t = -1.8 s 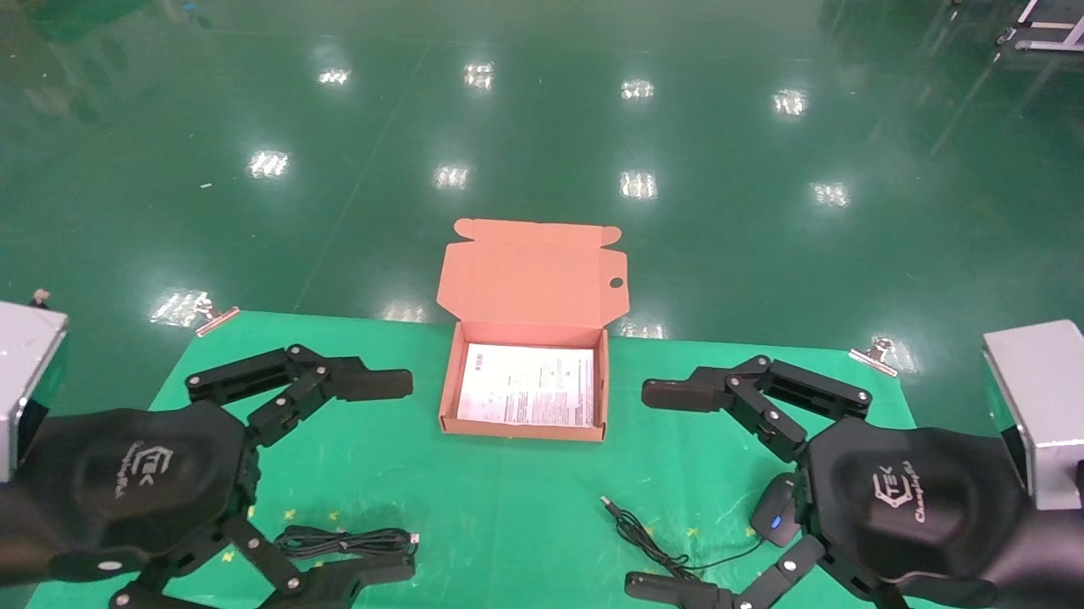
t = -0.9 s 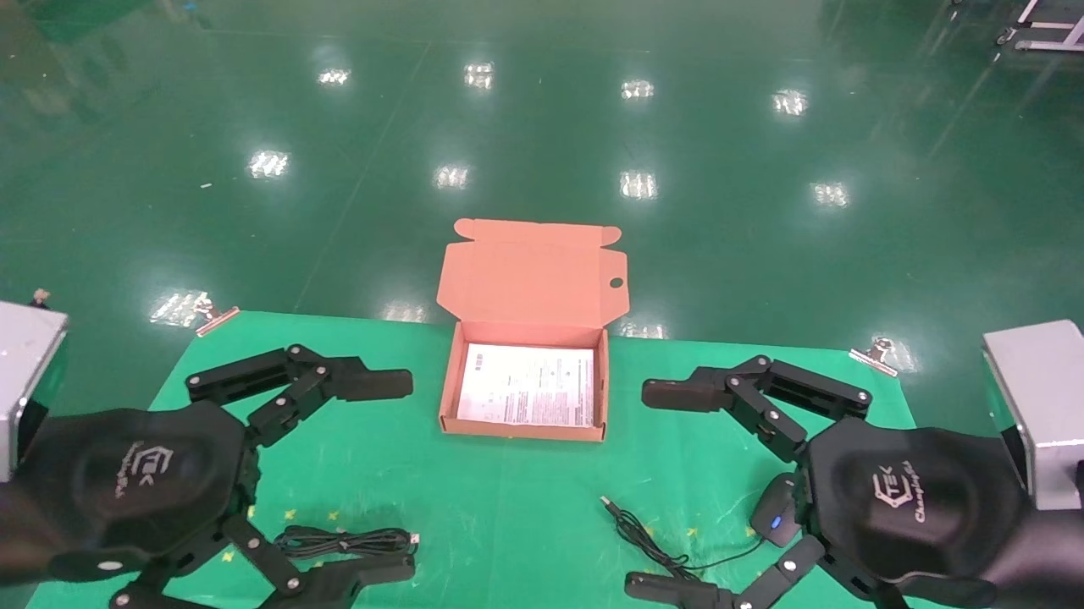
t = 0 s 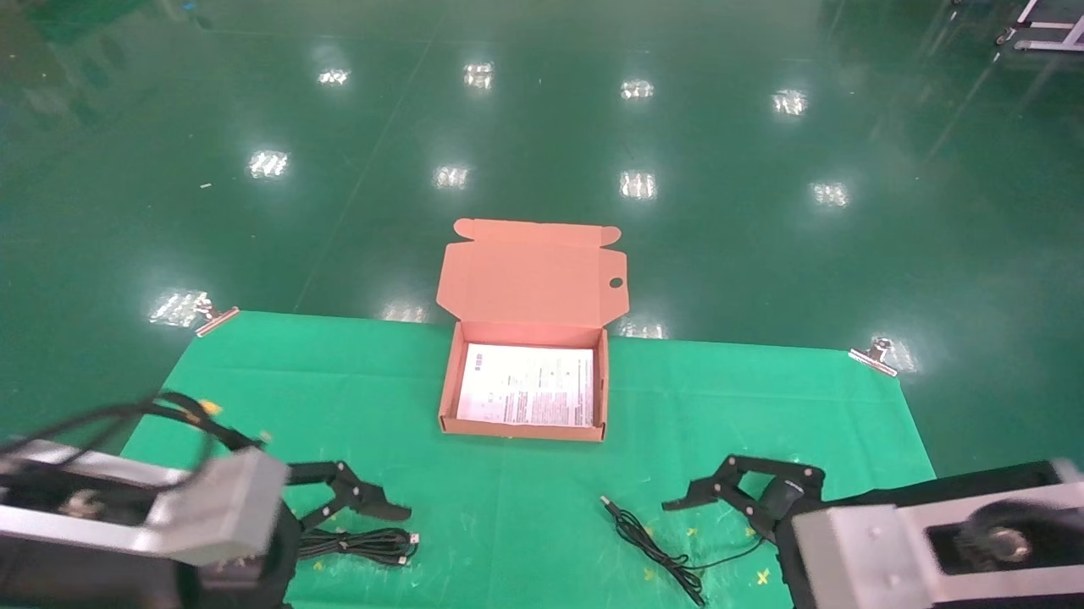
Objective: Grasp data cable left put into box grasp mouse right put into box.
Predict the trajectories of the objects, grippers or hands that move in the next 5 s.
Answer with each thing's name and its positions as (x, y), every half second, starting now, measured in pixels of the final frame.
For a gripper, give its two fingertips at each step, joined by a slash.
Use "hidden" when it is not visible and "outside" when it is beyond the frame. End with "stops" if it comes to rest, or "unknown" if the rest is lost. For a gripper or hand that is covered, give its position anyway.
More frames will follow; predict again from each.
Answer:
robot's left gripper: outside/(403, 539) outside/(358, 548) (323, 606)/(340, 525) (337, 583)/(343, 512) (342, 584)/(344, 517) (343, 579)/(344, 514) (341, 581)/(342, 516) (338, 582)/(339, 518) (336, 586)/(336, 522) (338, 580)/(338, 528) (342, 568)/(342, 541)
robot's right gripper: outside/(681, 532) outside/(738, 534) (746, 607)/(717, 525) (696, 595)/(683, 519) (673, 580)/(665, 509) (660, 574)/(654, 506) (657, 576)/(652, 508) (658, 582)/(653, 515) (657, 583)/(653, 517) (654, 577)/(651, 524) (651, 563)/(650, 537)

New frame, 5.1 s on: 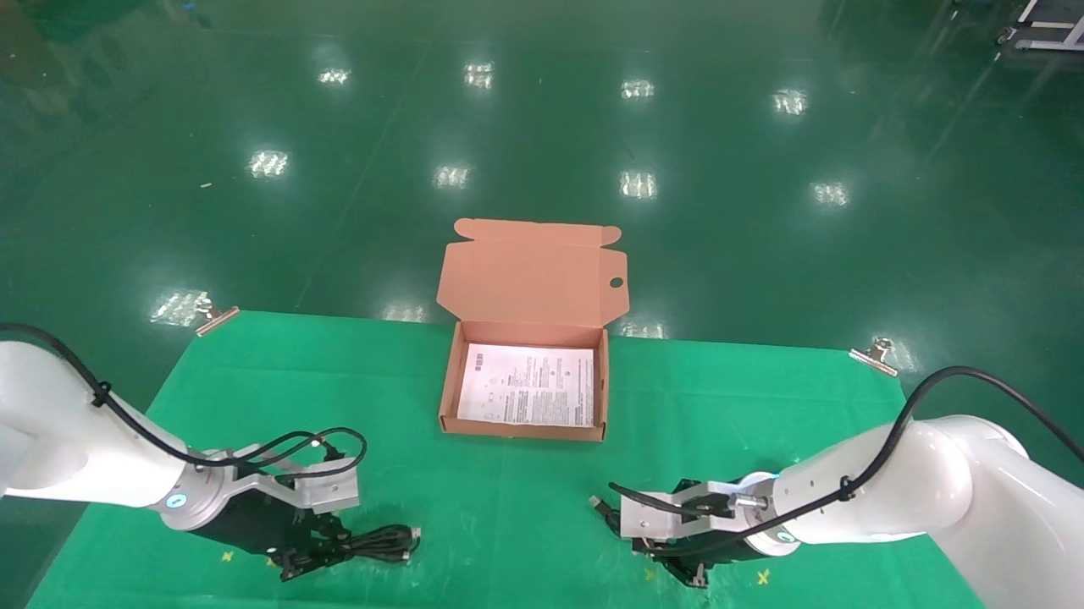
black coiled data cable: (347, 545) (347, 543) (348, 341) (349, 139) (324, 111) (293, 126) (268, 139) (268, 139) (283, 146) (345, 185) (432, 244)
black wired mouse: hidden hidden hidden (530, 211) (517, 246) (501, 290) (480, 334) (493, 376) (502, 394) (506, 399) (513, 404)
robot's left gripper: (342, 566)/(342, 544) (323, 536)/(323, 526) (296, 346)/(296, 337) (332, 158)/(331, 147) (308, 112)/(305, 101) (251, 147)/(248, 136) (245, 150)/(242, 140) (244, 151)/(242, 141) (254, 155)/(251, 144) (328, 191)/(327, 181) (418, 253)/(417, 244)
robot's right gripper: (651, 561)/(650, 539) (667, 528)/(667, 521) (684, 294)/(686, 288) (550, 104)/(553, 98) (506, 95)/(508, 89) (477, 172)/(479, 166) (453, 258)/(455, 252) (497, 308)/(500, 303) (507, 319)/(509, 313) (520, 308)/(528, 292) (568, 300)/(589, 262)

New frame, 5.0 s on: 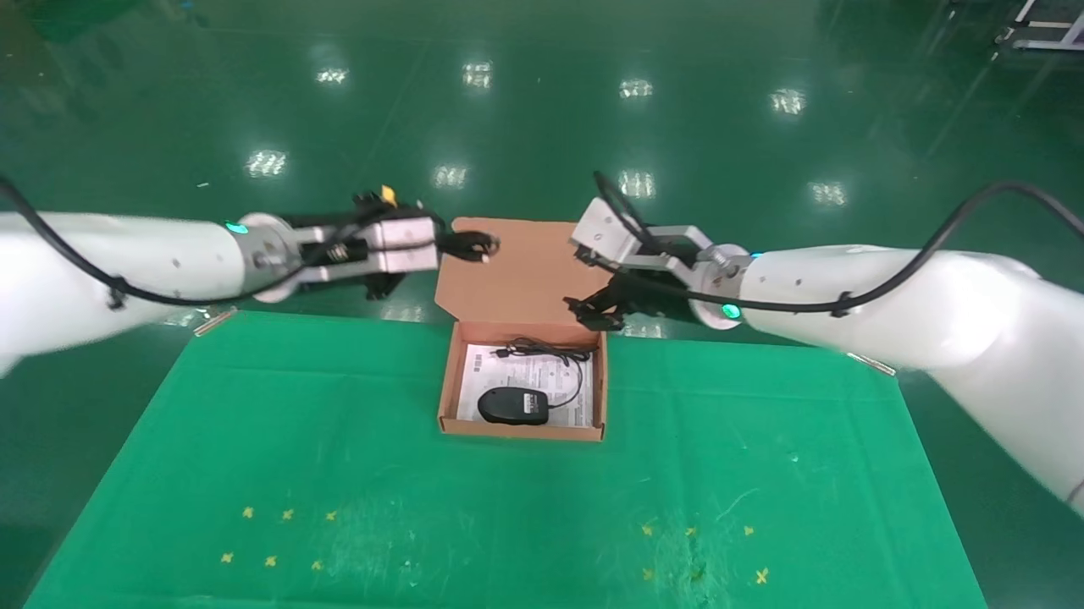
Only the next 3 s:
black coiled data cable: (432, 244) (501, 308) (513, 318) (513, 364) stops
robot's left gripper: (418, 253)/(417, 244) (481, 308)/(481, 299) (496, 324)/(496, 315) (496, 324)/(496, 307) (462, 240)/(455, 198) (458, 263)/(439, 206) (478, 320)/(449, 261)
robot's right gripper: (568, 300)/(589, 262) (611, 301)/(641, 246) (628, 296)/(660, 236) (627, 296)/(659, 236) (623, 257)/(656, 193) (614, 283)/(644, 218) (599, 367)/(631, 305)

